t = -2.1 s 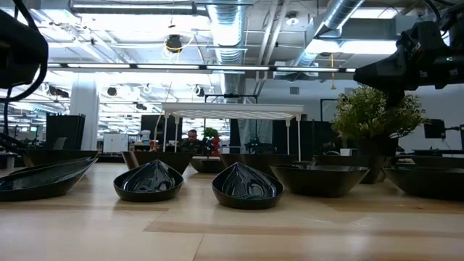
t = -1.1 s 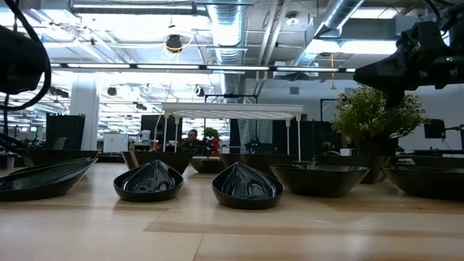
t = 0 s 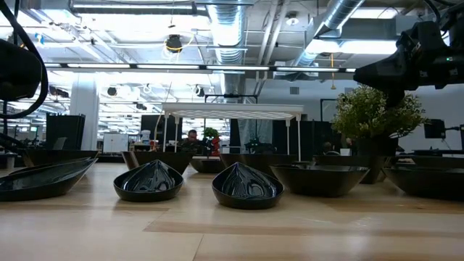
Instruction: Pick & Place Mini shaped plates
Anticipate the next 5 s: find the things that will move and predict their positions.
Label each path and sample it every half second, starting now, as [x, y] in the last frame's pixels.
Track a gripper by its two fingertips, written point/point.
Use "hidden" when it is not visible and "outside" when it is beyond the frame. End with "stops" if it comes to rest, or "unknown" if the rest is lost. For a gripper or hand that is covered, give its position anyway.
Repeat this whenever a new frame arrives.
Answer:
black teardrop mini plate: hidden hidden hidden hidden hidden hidden [63, 80] [169, 72] [177, 67] [192, 73] [195, 88]
robot's left gripper: outside outside outside outside outside outside [98, 106]/[98, 106] [170, 83]/[170, 83] [175, 75]/[175, 75] [194, 77]/[195, 77] [190, 99]/[190, 99]

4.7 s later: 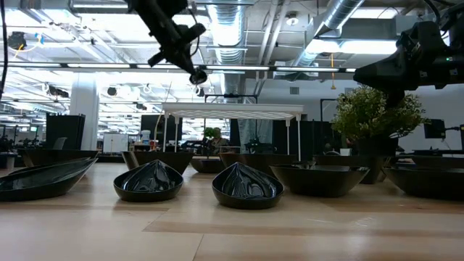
black teardrop mini plate: [199, 76] [193, 95] [188, 101] [184, 102] [186, 102] [185, 103] [185, 105] stops
robot's left gripper: [192, 85]/[192, 85] [189, 105]/[189, 105] [182, 108]/[182, 108] [180, 109]/[180, 109] [180, 109]/[180, 109] [178, 110]/[179, 110] [179, 109]/[179, 109] [178, 110]/[182, 108] [175, 99]/[179, 97] [161, 75]/[165, 72] [133, 90]/[140, 86]

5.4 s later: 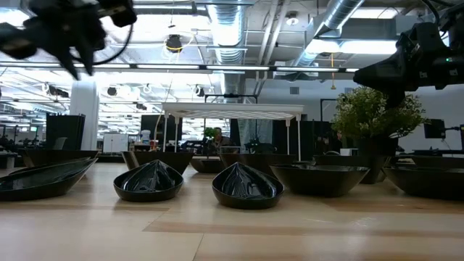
robot's left gripper: [80, 98]/[91, 94] [61, 123]/[74, 119] [51, 157]/[65, 155] [53, 167]/[66, 165] [43, 177]/[72, 172] [69, 174]/[90, 171] [65, 177]/[87, 174] [54, 187]/[76, 184] [61, 186]/[72, 184] [66, 185]/[67, 185] [62, 186]/[62, 186]

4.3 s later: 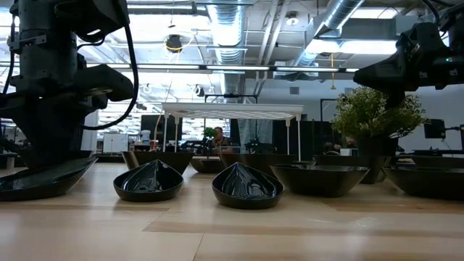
black teardrop mini plate: hidden hidden hidden [53, 145] [62, 125] [91, 106] [125, 89] [156, 76] [174, 74] [193, 73] [189, 79]
robot's left gripper: [65, 185]/[68, 185] [66, 185]/[67, 185] [61, 179]/[61, 179] [59, 156]/[59, 156] [66, 145]/[66, 145] [108, 126]/[108, 126] [147, 101]/[147, 101] [165, 106]/[165, 106] [190, 95]/[190, 95] [186, 82]/[186, 82] [183, 83]/[183, 83]

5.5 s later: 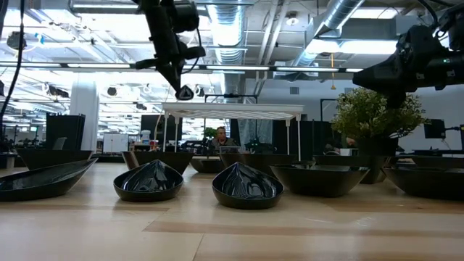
black teardrop mini plate: [184, 94] [184, 95] [184, 96] [183, 96] [183, 106] stops
robot's left gripper: [179, 100]/[179, 100] [179, 102]/[179, 102] [178, 102]/[178, 102] [177, 102]/[177, 102] [176, 102]/[178, 102] [177, 102]/[179, 102] [184, 106]/[186, 105] [185, 105]/[187, 105] [191, 81]/[194, 80] [180, 91]/[187, 89] [155, 98]/[165, 95]

